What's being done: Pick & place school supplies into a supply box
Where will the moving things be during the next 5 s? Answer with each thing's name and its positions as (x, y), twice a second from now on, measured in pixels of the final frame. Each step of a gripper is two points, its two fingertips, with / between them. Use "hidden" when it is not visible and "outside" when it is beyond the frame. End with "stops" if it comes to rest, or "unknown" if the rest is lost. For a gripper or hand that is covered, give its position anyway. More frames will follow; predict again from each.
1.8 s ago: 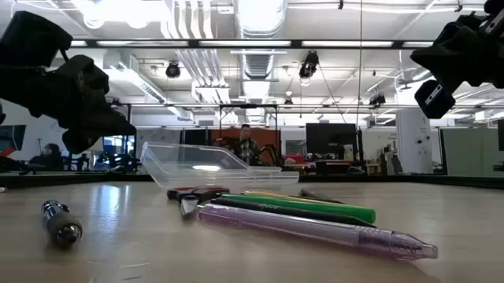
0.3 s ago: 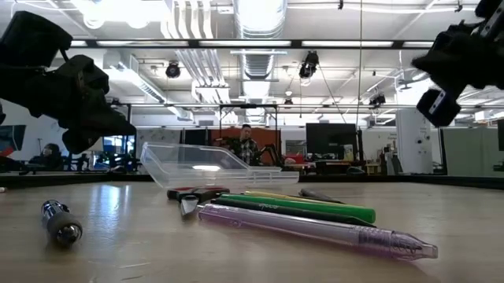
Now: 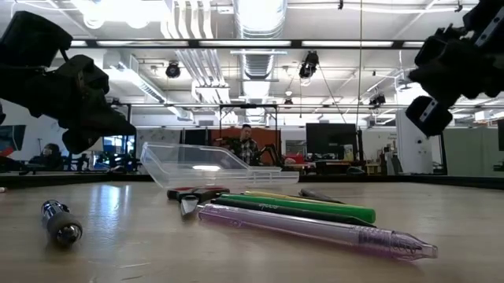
clear plastic supply box: (217, 167) (217, 167) (217, 167) (217, 167) (217, 167) (217, 167) (217, 167) (224, 167) (228, 166) stops
red and black scissors: (194, 198) (194, 198) (194, 198) (194, 198) (194, 198) (194, 198) (194, 198) (194, 198) (191, 198) (196, 197) (230, 188)
translucent purple pen: (317, 230) (317, 230) (317, 230) (317, 230) (317, 230) (317, 230) (317, 230) (317, 230) (320, 231) (340, 231) (409, 230)
green highlighter: (299, 207) (299, 207) (299, 207) (299, 207) (299, 207) (299, 207) (299, 207) (299, 207) (299, 206) (309, 205) (354, 200)
black marker with white lettering: (293, 212) (293, 212) (293, 212) (293, 212) (293, 212) (293, 212) (293, 212) (293, 212) (294, 213) (306, 211) (352, 204)
yellow highlighter: (298, 201) (298, 201) (298, 201) (298, 201) (298, 201) (298, 201) (298, 201) (298, 201) (298, 201) (309, 200) (358, 197)
dark grey pen: (323, 198) (323, 198) (323, 198) (323, 198) (323, 198) (323, 198) (323, 198) (323, 198) (323, 198) (329, 197) (357, 194)
robot's right gripper: (408, 76)/(408, 76) (367, 51)/(367, 51) (307, 121)/(307, 121) (226, 130)/(226, 130) (190, 166)/(203, 173) (166, 145)/(189, 160) (180, 175)/(201, 185) (203, 164)/(223, 169) (187, 184)/(210, 189) (188, 214)/(205, 214) (209, 215)/(218, 210)

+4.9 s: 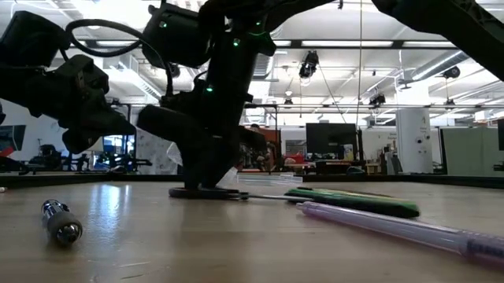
red and black scissors: (232, 195) (219, 162) (206, 129) (193, 96) (210, 130) (215, 158) (213, 169) (206, 176) stops
green highlighter: (353, 200) (358, 199) (363, 198) (368, 197) stops
yellow highlighter: (356, 197) (367, 197) (378, 197) (389, 197) stops
dark grey pen: (354, 194) (366, 194) (379, 194) (391, 193) stops
robot's left gripper: (129, 141)/(129, 141) (129, 141)/(129, 141) (129, 141)/(129, 141) (129, 141)/(129, 141) (129, 141)/(129, 141) (129, 141)/(129, 141) (129, 141)/(129, 141) (129, 141)/(129, 141) (133, 134)/(133, 134) (120, 134)/(120, 134) (54, 94)/(54, 94)
robot's right gripper: (205, 214)/(215, 211) (208, 213)/(211, 211) (164, 142)/(169, 143) (189, 93)/(193, 95) (200, 121)/(204, 123) (182, 150)/(189, 153) (183, 161)/(195, 165) (176, 142)/(190, 147) (162, 122)/(175, 130) (158, 117)/(170, 125) (158, 117)/(170, 125)

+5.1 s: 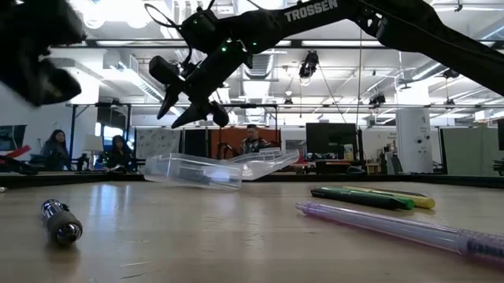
slim black pen: hidden hidden hidden (2, 205) (48, 166) (126, 122) (145, 114) (149, 111) (167, 117) (188, 140) (193, 169)
robot's left gripper: (27, 109)/(24, 107) outside outside outside (37, 169)/(36, 169) (149, 115)/(150, 114) (151, 117)/(151, 117) (154, 110)/(154, 109) (169, 112)/(169, 113) (187, 152)/(186, 153) (191, 151)/(185, 154)
robot's right gripper: (159, 117)/(170, 125) (158, 116)/(170, 124) (159, 116)/(169, 124) (159, 117)/(169, 124) (159, 117)/(169, 124) (159, 117)/(169, 124) (160, 117)/(170, 124) (167, 99)/(176, 105) (211, 23)/(218, 29) (254, 22)/(262, 28) (274, 38)/(280, 42)

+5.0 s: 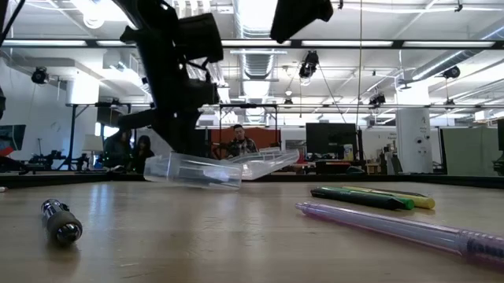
slim black pen: (193, 169) (194, 182) stops
orange wooden pencil: (1, 190) (1, 190) (1, 190) (1, 190) (1, 190) (1, 190) (1, 190) (1, 190) (3, 191) (8, 192) (13, 193)
robot's left gripper: (191, 151)/(185, 154) (197, 119)/(192, 121) (174, 103)/(172, 101) (100, 137)/(105, 138) (74, 145)/(79, 145) outside/(4, 145) outside outside outside outside (15, 201)/(19, 201)
robot's right gripper: (274, 38)/(280, 42) outside outside/(354, 1) stops

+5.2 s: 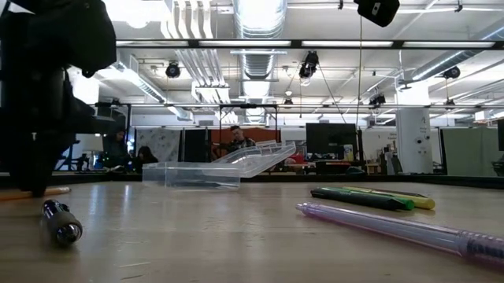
orange wooden pencil: (22, 195) (49, 192) (132, 156) (153, 172) (173, 188) (194, 204) (194, 204) (194, 204) (194, 204) (194, 204) (186, 207)
robot's left gripper: (35, 197)/(39, 197) (88, 186)/(89, 185) (154, 139)/(154, 139) (185, 129)/(185, 129) (204, 108)/(204, 108) (176, 60)/(176, 60) (155, 163)/(155, 163) (143, 162)/(143, 162) (146, 194)/(146, 194) (161, 203)/(161, 203) (162, 221)/(162, 221)
robot's right gripper: outside/(357, 1) outside/(357, 1) outside/(357, 1) outside/(357, 1) outside outside outside outside outside/(336, 7) (346, 17)/(342, 28) (341, 11)/(339, 24)

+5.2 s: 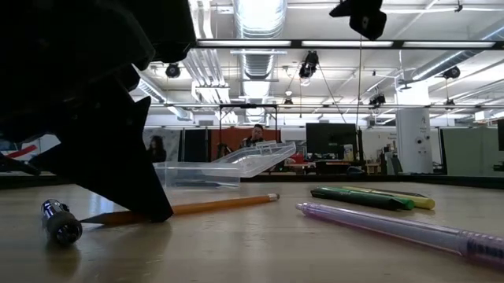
robot's left gripper: (161, 221)/(161, 221) (130, 162)/(130, 162) (169, 145)/(169, 145) (100, 133)/(100, 133) (85, 163)/(85, 163) (80, 170)/(80, 170) (78, 178)/(78, 178) (97, 188)/(97, 188) (109, 188)/(109, 188) (109, 188)/(109, 188) (118, 174)/(118, 174)
robot's right gripper: outside/(331, 14) (314, 9)/(317, 21) (314, 14)/(317, 24) (314, 15)/(317, 25) (314, 17)/(317, 26) (313, 49)/(311, 56) (316, 126)/(300, 127) (287, 160)/(263, 156) (272, 176)/(251, 170) (275, 192)/(253, 184) (274, 197)/(252, 189)

